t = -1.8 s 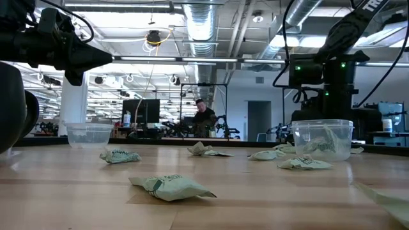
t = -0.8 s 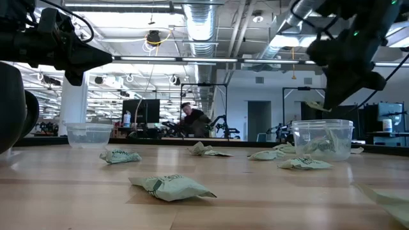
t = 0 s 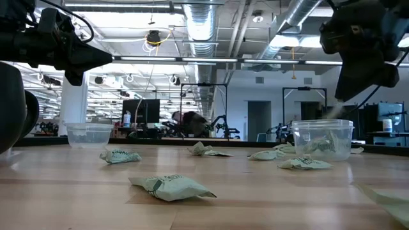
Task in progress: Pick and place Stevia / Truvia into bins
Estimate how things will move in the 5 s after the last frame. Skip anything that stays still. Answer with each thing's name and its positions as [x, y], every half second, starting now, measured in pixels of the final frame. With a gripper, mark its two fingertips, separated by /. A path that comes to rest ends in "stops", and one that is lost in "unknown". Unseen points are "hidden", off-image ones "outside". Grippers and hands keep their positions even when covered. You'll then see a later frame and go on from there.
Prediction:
pale green sweetener packet: [333, 114] [318, 144] [318, 144] [318, 144] [318, 144] [319, 145] [321, 145] stops
pale green sweetener packet: [293, 149] [293, 149] [293, 149] [294, 149] [296, 149] [299, 143] [312, 118] [323, 102] [329, 127] [330, 132] [330, 132]
robot's right gripper: [338, 99]/[340, 101] [315, 104]/[321, 107] [301, 126]/[310, 127] [295, 149]/[305, 147] [294, 152]/[299, 151] [302, 149]/[303, 149] [305, 113]/[305, 112] [334, 97]/[334, 97] [339, 107]/[341, 108] [345, 115]/[354, 112] [340, 132]/[351, 130]

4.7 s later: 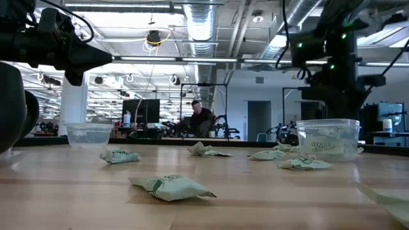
pale green sweetener packet: [352, 150] [352, 150] [352, 150] hidden hidden [320, 108] [322, 99] [328, 107] [332, 115] [334, 115] [330, 121]
robot's right gripper: [339, 124]/[349, 121] [333, 132]/[345, 131] [344, 150]/[356, 147] [349, 153]/[354, 152] [345, 145]/[346, 145] [327, 119]/[327, 119] [327, 103]/[327, 103] [329, 103]/[329, 105] [313, 102]/[316, 104] [333, 99]/[336, 104] [316, 98]/[319, 101]

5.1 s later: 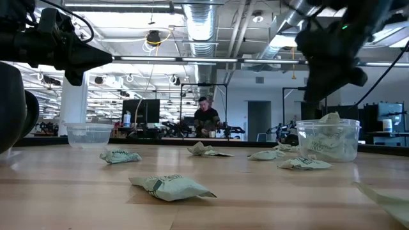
pale green sweetener packet: [289, 148] [289, 148] [289, 148] [288, 149] [287, 147] [298, 121] [318, 93] [331, 111] [329, 121] [330, 126] [330, 127]
robot's right gripper: [306, 100]/[311, 103] [294, 115]/[298, 116] [289, 145]/[296, 145] [284, 152]/[292, 152] [285, 150]/[285, 150] [289, 122]/[289, 122] [319, 93]/[319, 93] [334, 116]/[334, 116] [332, 117]/[333, 118] [320, 86]/[322, 89] [317, 75]/[319, 79]

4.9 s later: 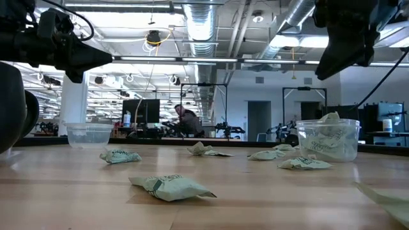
clear plastic tub: [89, 135] [89, 135] [89, 135] [89, 135] [89, 135] [89, 135] [105, 135] [117, 137] [111, 136] [102, 136] [93, 136]
robot's left gripper: [112, 60]/[111, 59] [112, 60]/[112, 59] [108, 21]/[108, 19] [112, 52]/[113, 51] [107, 96]/[108, 96] [99, 123]/[100, 123] [116, 133]/[117, 133] [125, 129]/[125, 128] [98, 126]/[97, 124] [111, 121]/[110, 120] [167, 90]/[166, 89]
robot's right gripper: [318, 75]/[320, 79] [315, 74]/[317, 77] [308, 68]/[311, 70] [303, 57]/[304, 61] [309, 53]/[310, 58] [313, 53]/[313, 58] stops

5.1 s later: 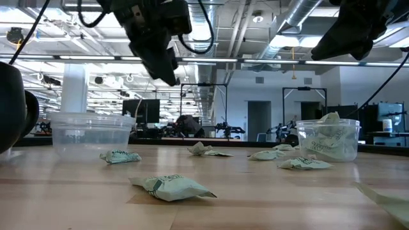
pale green sweetener packet: [199, 149] [199, 149] [200, 149] [201, 149] [195, 135] [180, 99] [123, 92] [90, 102] [80, 145] [83, 146] [83, 146]
robot's left gripper: [175, 85]/[174, 83] [191, 113]/[185, 113] [202, 137]/[193, 141] [203, 147]/[197, 152] [200, 148]/[200, 149] [196, 108]/[196, 108] [115, 77]/[115, 77] [93, 103]/[92, 103] [104, 103]/[98, 100] [204, 81]/[203, 77] [215, 128]/[211, 128]
robot's right gripper: [313, 54]/[313, 59] [314, 56]/[314, 60] [316, 59]/[316, 63] [316, 61]/[316, 64] [315, 63]/[315, 66] [317, 72]/[318, 74] stops

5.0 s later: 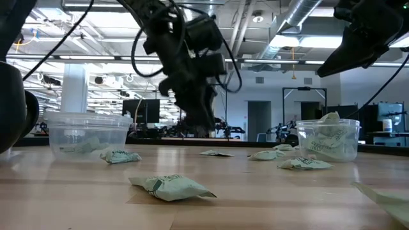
pale green sweetener packet: [217, 153] [218, 152] [218, 148] [206, 123] [136, 85] [107, 97] [93, 122] [78, 147] stops
robot's left gripper: [215, 128]/[211, 128] [214, 152]/[209, 154] [215, 151]/[212, 153] [208, 133]/[208, 133] [134, 77]/[134, 77] [100, 104]/[100, 104] [98, 108]/[94, 105] [106, 109]/[98, 103] [128, 112]/[121, 109] [228, 102]/[229, 99] [247, 128]/[249, 127]

